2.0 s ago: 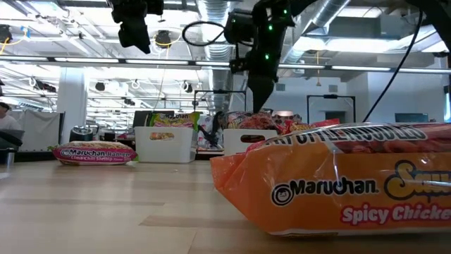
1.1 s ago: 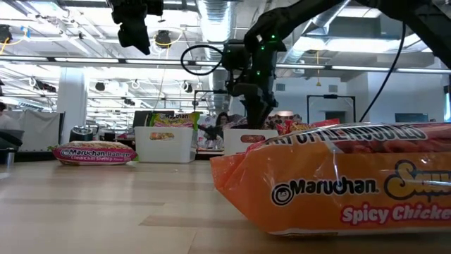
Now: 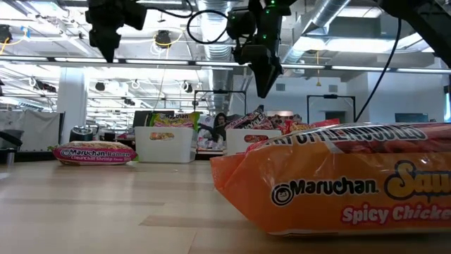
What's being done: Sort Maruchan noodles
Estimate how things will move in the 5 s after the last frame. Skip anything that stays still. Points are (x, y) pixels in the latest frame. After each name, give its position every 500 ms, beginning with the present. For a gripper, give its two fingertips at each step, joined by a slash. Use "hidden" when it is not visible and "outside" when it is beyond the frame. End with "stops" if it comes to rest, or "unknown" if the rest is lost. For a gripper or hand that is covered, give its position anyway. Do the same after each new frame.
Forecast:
pink lime chili shrimp ramen packet: (94, 153) (94, 153) (94, 153) (94, 153) (95, 153) (99, 149) (116, 130) (133, 110) (156, 112) (161, 133) (163, 138)
robot's left gripper: (112, 61)/(112, 55) (79, 105)/(79, 101) (94, 127)/(95, 123) (99, 141)/(102, 138) (87, 160)/(91, 159) (85, 157)/(86, 156) (86, 125)/(86, 125) (129, 92)/(129, 92) (160, 107)/(160, 107) (167, 125)/(167, 125) (167, 130)/(167, 132)
robot's right gripper: (260, 97)/(263, 99) (262, 97)/(265, 99) (262, 97)/(265, 99) (256, 97)/(259, 98) (257, 97)/(260, 98) (256, 97)/(259, 98) (256, 97)/(259, 98) (259, 97)/(261, 98) (271, 91)/(274, 93) stops

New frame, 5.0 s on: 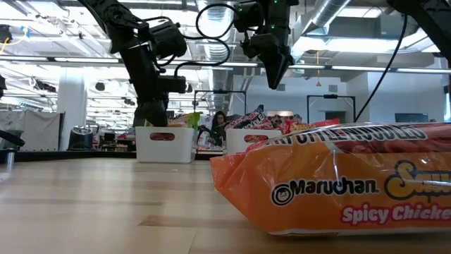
orange spicy chicken noodle packet: (349, 179) (349, 179) (349, 179) (349, 179) (349, 179) (349, 179) (349, 179) (346, 179) (342, 178) (338, 177) (317, 137)
robot's left gripper: (167, 130)/(167, 132) (169, 107)/(169, 110) (154, 79)/(158, 79) (135, 63)/(139, 57) (132, 51)/(135, 44) (130, 53)/(132, 45) (130, 53)/(132, 45) (126, 55)/(128, 48) (122, 57)/(124, 50) stops
robot's right gripper: (272, 89)/(274, 90) (279, 88)/(281, 90) (282, 67)/(284, 70) (306, 35)/(308, 40) outside/(338, 0) outside outside/(370, 0) (372, 69)/(343, 96) (334, 145)/(317, 154) (335, 179)/(334, 179) (303, 110)/(303, 110)

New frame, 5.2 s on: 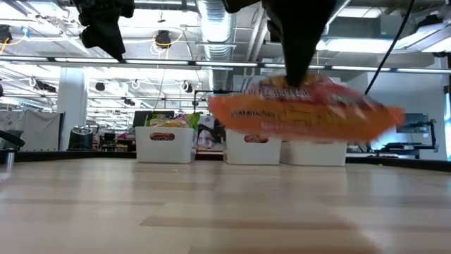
orange spicy chicken noodle packet: (304, 111) (290, 71) (286, 68) (309, 95) (316, 116) (314, 120) (314, 121) (314, 121) (316, 130) (317, 138) (316, 138)
robot's right gripper: (300, 91)/(300, 91) (295, 58)/(295, 58) (288, 59)/(288, 59) (306, 85)/(306, 85) (314, 105)/(314, 105) (309, 113)/(309, 113) (317, 113)/(316, 111) (313, 109)/(314, 109) (327, 125)/(329, 125) (314, 133)/(316, 133) (313, 129)/(316, 130)

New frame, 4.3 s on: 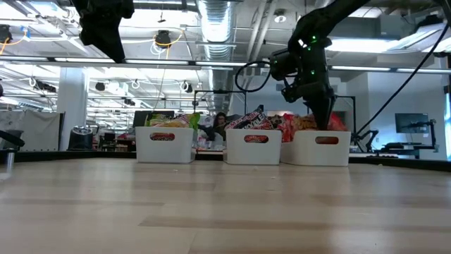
robot's left gripper: (121, 62)/(124, 58) (119, 63)/(121, 59) (118, 63)/(120, 59) (124, 62)/(126, 55) (116, 42)/(116, 33) (121, 73)/(120, 66) (121, 89)/(120, 82) (120, 96)/(121, 87) (121, 94)/(120, 90) stops
robot's right gripper: (321, 132)/(323, 132) (313, 135)/(316, 136) (314, 116)/(317, 117) (288, 82)/(291, 85) (279, 66)/(283, 70) (284, 50)/(288, 56) (306, 3)/(308, 10) outside/(347, 2) (359, 33)/(357, 40) (359, 49)/(355, 58) (354, 65)/(350, 73)

